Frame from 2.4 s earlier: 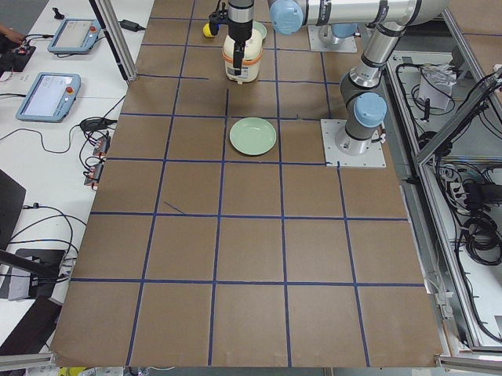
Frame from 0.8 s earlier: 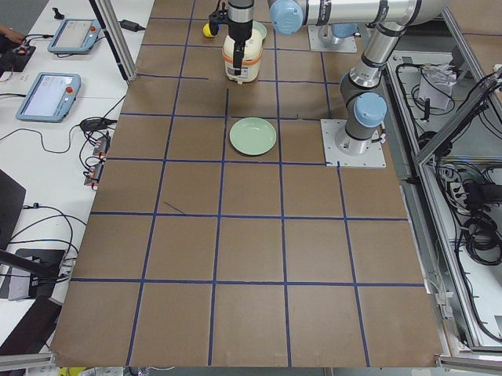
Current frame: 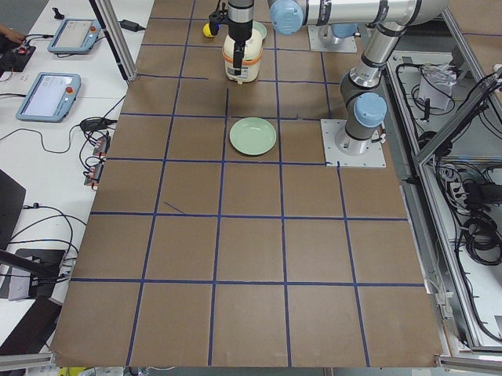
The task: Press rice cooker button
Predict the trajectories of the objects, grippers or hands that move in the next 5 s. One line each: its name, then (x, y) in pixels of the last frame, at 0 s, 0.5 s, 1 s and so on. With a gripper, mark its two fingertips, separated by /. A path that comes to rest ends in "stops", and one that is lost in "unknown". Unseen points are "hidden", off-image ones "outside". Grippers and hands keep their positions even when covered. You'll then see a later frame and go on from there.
robot's right gripper: outside outside outside outside (250, 3)/(250, 3) (247, 14)/(247, 14) (244, 19)/(244, 19) (240, 24)/(240, 24) (240, 27)/(240, 27) stops

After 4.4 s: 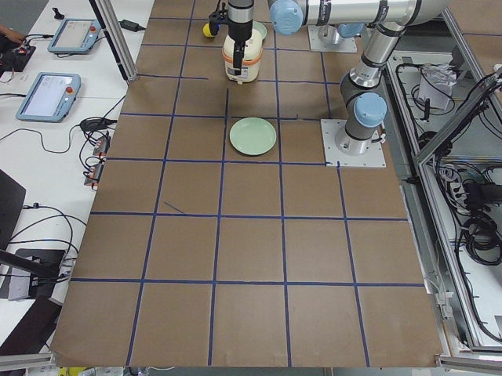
robot's right gripper: (239, 27)/(239, 27) (240, 28)/(240, 28) (242, 29)/(242, 29) (242, 28)/(242, 28) (236, 17)/(237, 16) outside outside outside stops

